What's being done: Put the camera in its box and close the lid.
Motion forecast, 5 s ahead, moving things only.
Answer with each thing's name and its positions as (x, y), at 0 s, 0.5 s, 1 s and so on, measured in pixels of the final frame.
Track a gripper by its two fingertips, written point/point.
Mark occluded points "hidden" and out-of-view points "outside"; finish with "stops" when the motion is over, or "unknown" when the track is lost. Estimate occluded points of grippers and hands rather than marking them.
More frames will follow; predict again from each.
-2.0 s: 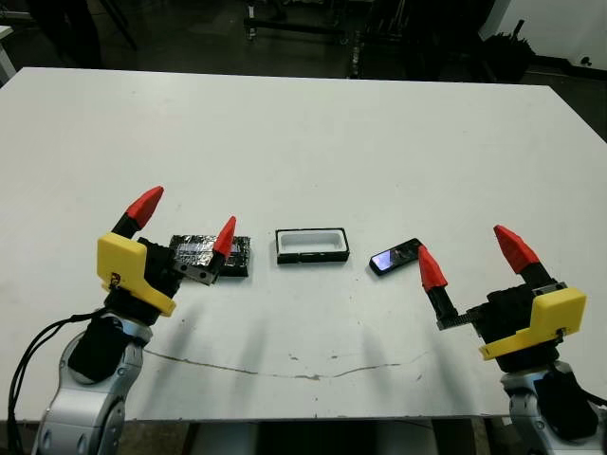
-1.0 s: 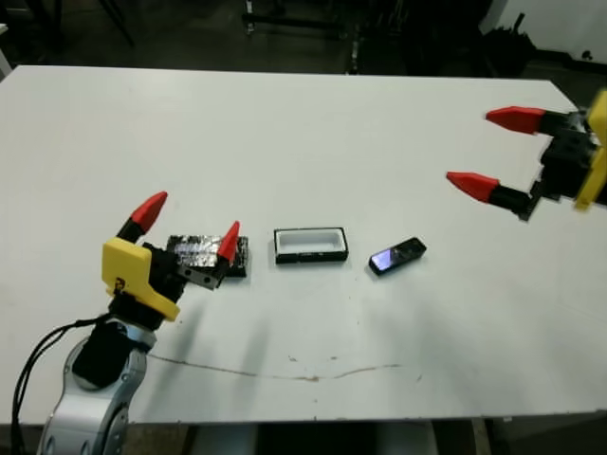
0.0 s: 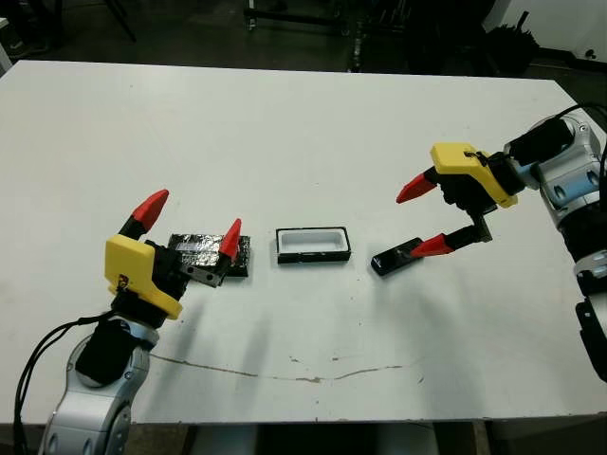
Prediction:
small black camera: (398, 257) (398, 257) (398, 257) (398, 256) (397, 254) (396, 252) (398, 254) (396, 241) (376, 224) (345, 206) (320, 207)
right gripper: (396, 202)/(411, 253) (393, 217)/(407, 267) (390, 232)/(404, 282) (387, 241)/(400, 285) (386, 241)/(393, 272) (384, 242)/(387, 260) (386, 243)/(390, 261) (387, 229)/(387, 246) (368, 210)/(366, 227) (338, 191)/(335, 208) (313, 192)/(310, 209)

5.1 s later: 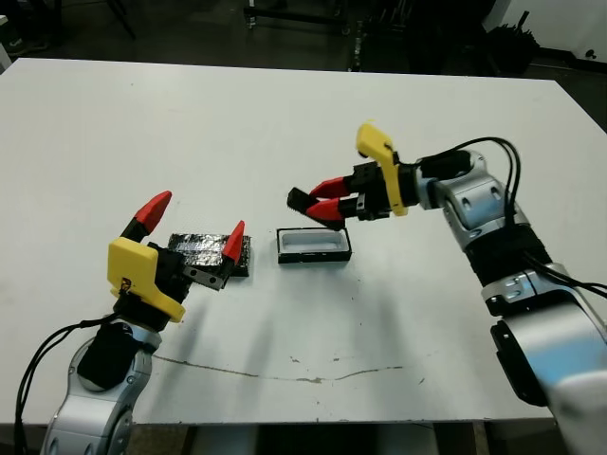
small black camera: (316, 209) (309, 224) (309, 232) (312, 238) stops
left gripper: (171, 191)/(243, 221) (171, 191)/(244, 221) (172, 193)/(244, 221) (173, 194)/(245, 222) (172, 194)/(245, 223) (172, 195)/(245, 224) (172, 196)/(245, 225) (166, 182)/(237, 218) (158, 165)/(227, 209) (178, 146)/(220, 207) (217, 188)/(220, 249)
right gripper: (309, 194)/(306, 211) (301, 210)/(298, 226) (301, 220)/(298, 236) (304, 227)/(302, 244) (306, 230)/(306, 248) (310, 229)/(311, 248) (331, 221)/(328, 246) (376, 194)/(359, 220) (426, 161)/(392, 188) (462, 197)/(432, 213) (466, 226)/(455, 232)

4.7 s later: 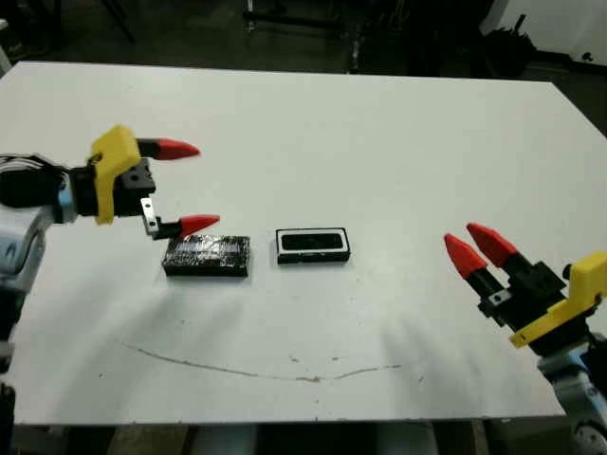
shiny black box lid: (207, 256) (207, 256) (207, 256) (207, 256) (207, 255) (208, 253) (209, 252) (210, 250) (226, 210) (255, 215) (269, 225)
left gripper: (200, 152)/(220, 218) (228, 212)/(220, 269) (223, 213)/(217, 270) (218, 214)/(214, 270) (213, 218)/(210, 271) (208, 225)/(206, 271) (202, 232)/(203, 272) (197, 235)/(200, 271) (209, 209)/(222, 238) (236, 211)/(249, 242) (252, 217)/(262, 251)
right gripper: (468, 225)/(446, 235) (466, 227)/(461, 230) (464, 227)/(459, 230) (462, 227)/(457, 230) (461, 227)/(457, 230) (462, 227)/(457, 230) (463, 227)/(458, 230) (467, 226)/(462, 230) (468, 228)/(462, 233) (465, 231)/(460, 235) (464, 232)/(458, 236)

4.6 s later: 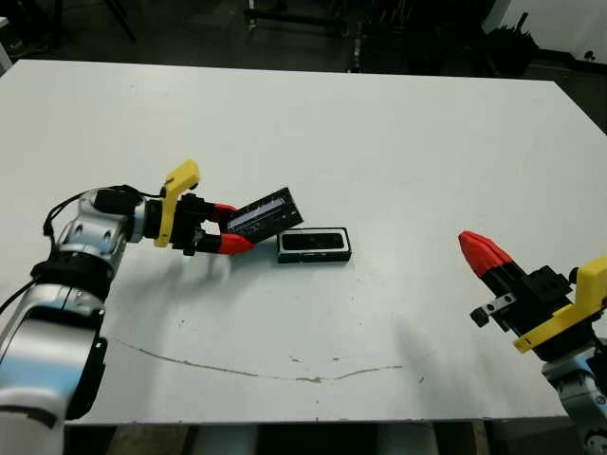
shiny black box lid: (261, 219) (272, 227) (282, 234) (293, 242) (305, 242) (325, 243) (317, 243) stops
left gripper: (242, 213)/(254, 246) (254, 218)/(264, 252) (267, 223)/(273, 258) (279, 227)/(283, 264) (289, 227)/(293, 264) (309, 226)/(312, 264) (338, 225)/(340, 266) (355, 225)/(353, 279) (348, 215)/(361, 267) (338, 207)/(362, 251) (291, 181)/(329, 209)

